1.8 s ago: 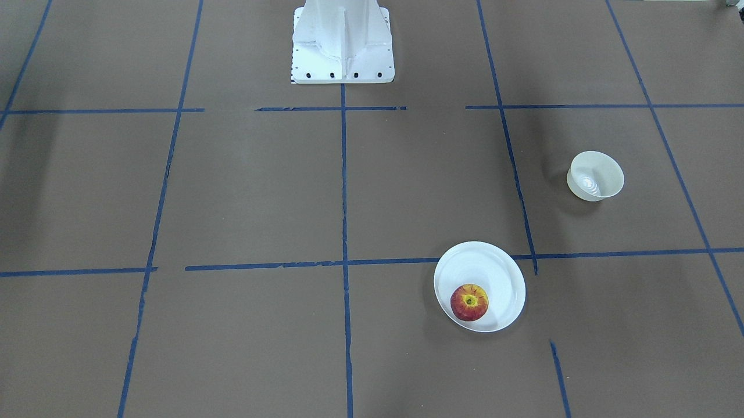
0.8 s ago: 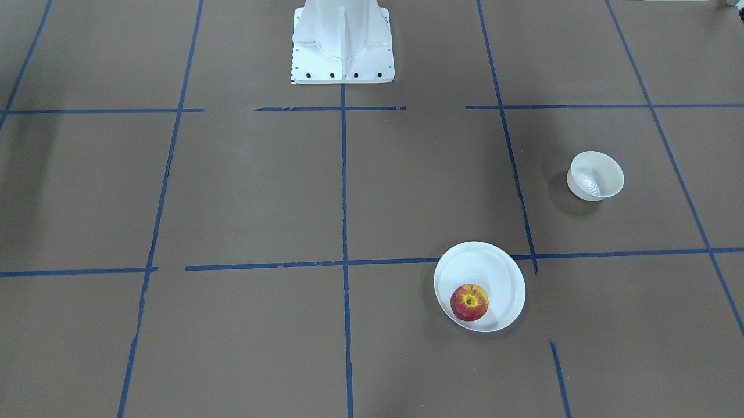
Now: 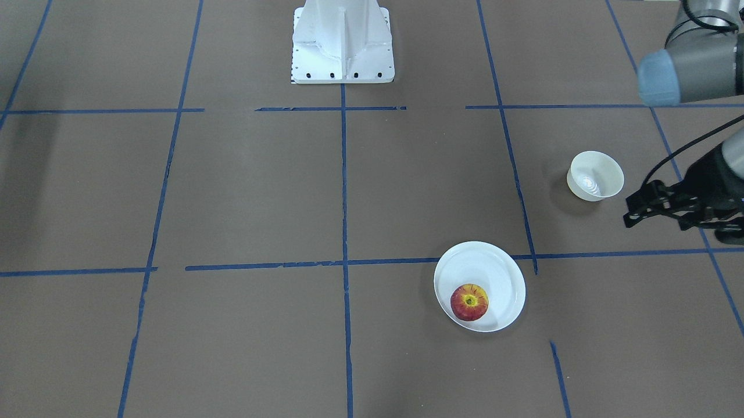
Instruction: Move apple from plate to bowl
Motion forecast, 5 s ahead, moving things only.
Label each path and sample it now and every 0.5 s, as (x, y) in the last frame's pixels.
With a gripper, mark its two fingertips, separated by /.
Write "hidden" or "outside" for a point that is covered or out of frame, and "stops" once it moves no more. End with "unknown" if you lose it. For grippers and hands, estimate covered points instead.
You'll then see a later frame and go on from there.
red apple: (470, 302) (470, 302) (470, 302) (470, 302) (470, 302) (470, 302) (470, 302) (504, 266) (546, 222) (586, 181) (600, 166)
robot's left gripper: (678, 227)/(628, 223) (578, 261)/(529, 263) (523, 283)/(478, 289) (496, 291)/(453, 298) (487, 293)/(445, 300) (486, 295)/(445, 301) (482, 301)/(451, 305) (501, 296)/(468, 300) (547, 232)/(515, 235) (595, 182)/(565, 185) (612, 167)/(585, 170)

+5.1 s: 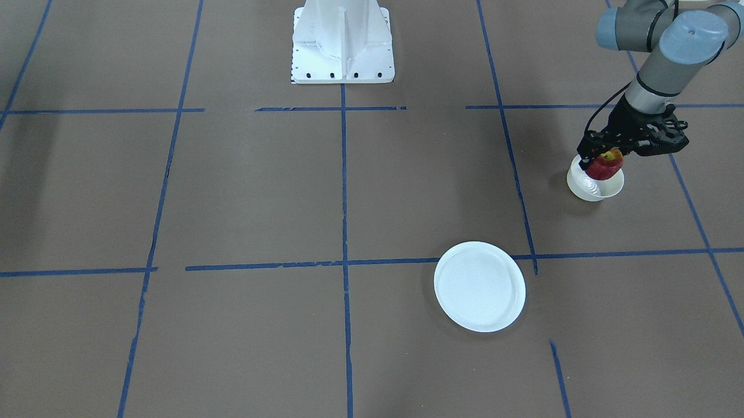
red apple: (603, 163) (598, 166) (592, 170) stops
robot's left gripper: (607, 165)/(581, 169) (605, 168)/(579, 172) (609, 167)/(575, 169) (632, 166)/(594, 165) (707, 182)/(658, 177) outside outside outside outside outside outside

